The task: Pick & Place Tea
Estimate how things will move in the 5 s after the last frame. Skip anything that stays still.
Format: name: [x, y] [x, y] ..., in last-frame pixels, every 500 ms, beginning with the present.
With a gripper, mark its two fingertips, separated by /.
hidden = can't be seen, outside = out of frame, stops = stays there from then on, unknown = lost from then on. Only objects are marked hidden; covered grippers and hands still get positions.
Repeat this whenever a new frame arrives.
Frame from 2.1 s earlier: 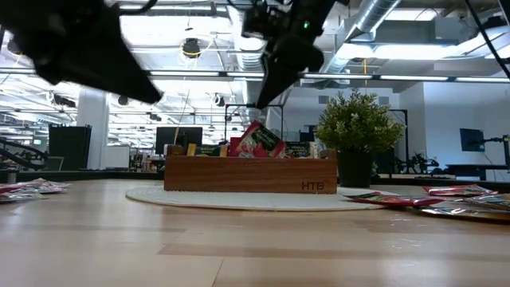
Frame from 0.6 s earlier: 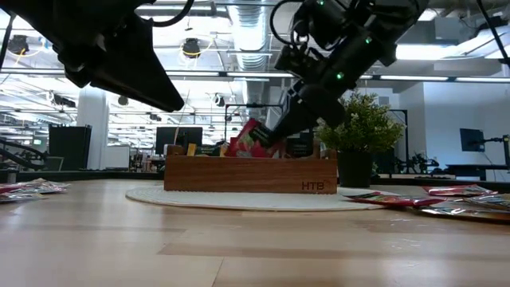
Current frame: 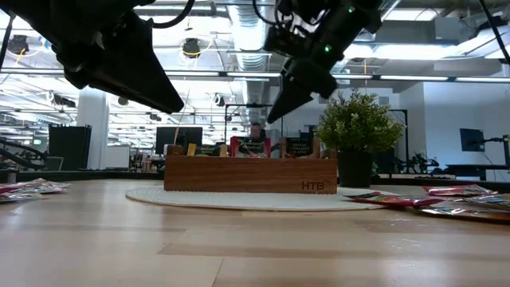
peach tea bag with dark label: [300, 159] [303, 170] [303, 170] [303, 170] [303, 170] [303, 170] hidden hidden hidden hidden [293, 165]
robot's right gripper: [270, 122]/[269, 122] [270, 68]/[270, 68] [304, 145]/[304, 145] [302, 152]/[302, 152] [303, 150]/[301, 149] [304, 155]/[301, 155] [304, 164]/[303, 164] [299, 155]/[298, 155] [298, 158]/[296, 157] [297, 158]/[297, 158] [285, 142]/[285, 142]

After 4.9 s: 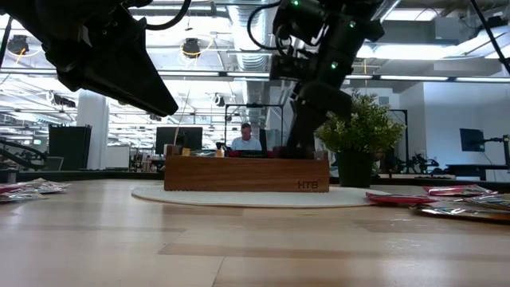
robot's left gripper: [169, 111]/[174, 110] [168, 112]/[173, 111] [168, 113]/[172, 112] [168, 113]/[172, 112] [151, 121]/[154, 120] [151, 121]/[154, 120] [152, 121]/[155, 119] [152, 121]/[155, 119] [152, 120]/[155, 119] [151, 121]/[154, 119] [101, 131]/[102, 131]
robot's right gripper: [288, 147]/[288, 147] [284, 141]/[284, 141] [282, 140]/[282, 140] [274, 121]/[271, 116] [254, 98]/[244, 99] [242, 145]/[239, 142] [249, 154]/[248, 152] [249, 149]/[249, 148] [247, 143]/[247, 142] [246, 125]/[247, 117] [310, 109]/[303, 108]

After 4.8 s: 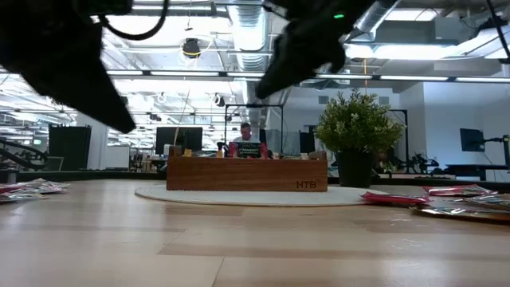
red strawberry tea bag: [2, 191] [2, 191] [2, 191] [3, 189] [7, 190] [10, 192] [18, 193] [36, 173] [142, 122] [216, 109] [231, 129]
yellow mango tea bag: [11, 197] [11, 197] [11, 197] [14, 196] [21, 196] [24, 196] [29, 196] stops
robot's left gripper: [128, 129]/[129, 128] [37, 123]/[39, 123] outside outside outside outside outside outside [126, 71]/[126, 71] [237, 83]/[237, 83] [246, 106]/[246, 106]
robot's right gripper: [262, 97]/[259, 94] [371, 109]/[358, 110] [378, 122]/[364, 122] [362, 118]/[351, 118] [357, 120]/[347, 120] [357, 120]/[347, 120] [358, 121]/[347, 121] [358, 121]/[347, 121] [376, 149]/[365, 146] [400, 170]/[389, 166] [408, 169]/[396, 165]

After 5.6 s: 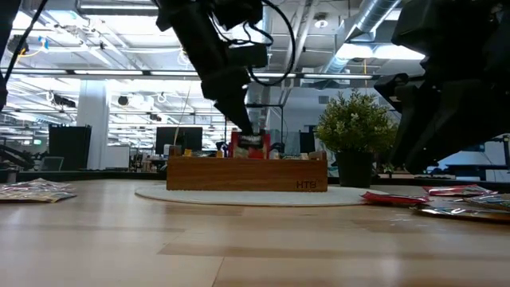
red strawberry tea bag: [250, 153] [249, 158] [247, 163] stops
yellow mango tea bag: [32, 195] [32, 195] [32, 195] [32, 195] [32, 195] [33, 195] [69, 186] [101, 186] [129, 201] [158, 216] [161, 240]
robot's left gripper: [250, 132]/[250, 132] [249, 133]/[250, 135] [201, 114]/[202, 118] [61, 130]/[54, 132] [37, 164]/[4, 179] [15, 198]/outside [15, 207]/[15, 207] [132, 133]/[132, 133] [183, 83]/[183, 83] [177, 199]/[177, 199] [207, 140]/[207, 140]
robot's right gripper: [407, 168]/[394, 164] [406, 167]/[394, 164] [402, 163]/[390, 159] [395, 152]/[383, 150] [377, 147]/[367, 145] [377, 146]/[367, 144] [377, 145]/[367, 144] [365, 130]/[356, 130] [333, 158]/[309, 161] [326, 178]/[297, 184] [280, 186]/[275, 188]

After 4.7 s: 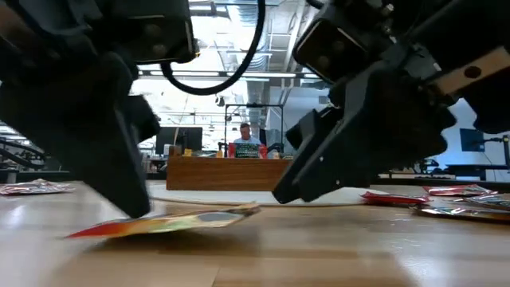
yellow mango tea bag: [169, 222] [155, 252] [155, 252] [173, 244] [202, 215] [207, 166] [207, 149] [220, 148] [232, 147] [233, 150] [201, 123]
robot's left gripper: [137, 218]/[137, 218] [211, 148]/[211, 148] [253, 186]/[246, 180] [252, 253]/[240, 274] [229, 216]/[229, 216] [222, 104]/[222, 104] [219, 87]/[219, 87] [213, 72]/[213, 72] [231, 81]/[237, 75] [246, 120]/[248, 120] [215, 94]/[215, 94]
robot's right gripper: [299, 193]/[281, 198] [299, 183]/[293, 185] [364, 180]/[353, 181] [392, 136]/[378, 137] [396, 142]/[382, 142] [319, 161]/[311, 163] [244, 141]/[242, 148] [264, 154]/[264, 154] [271, 144]/[271, 144] [272, 145]/[272, 145] [292, 159]/[291, 159]

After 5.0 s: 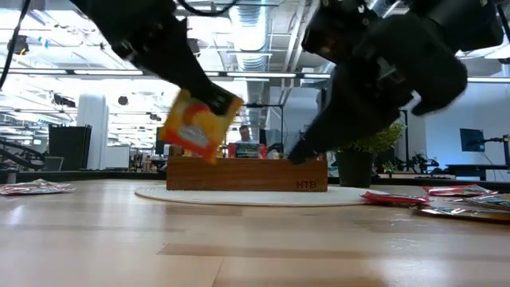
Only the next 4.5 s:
yellow mango tea bag: [201, 123] [207, 135] [208, 145] [204, 164] [202, 168] stops
robot's left gripper: [215, 94]/[215, 94] [216, 112]/[216, 112] [217, 125]/[217, 125] [203, 132]/[206, 136] [222, 79]/[225, 81] [176, 45]/[175, 40] [195, 105]/[192, 103] [238, 157]/[237, 156] [248, 157]/[246, 156] [253, 151]/[251, 149]
robot's right gripper: [292, 159]/[291, 159] [287, 152]/[286, 152] [293, 153]/[291, 153] [294, 153]/[291, 153] [294, 154]/[291, 153] [299, 149]/[295, 149] [386, 54]/[381, 56] outside/[502, 154] [493, 183]/[495, 197] [497, 194]/[500, 206]

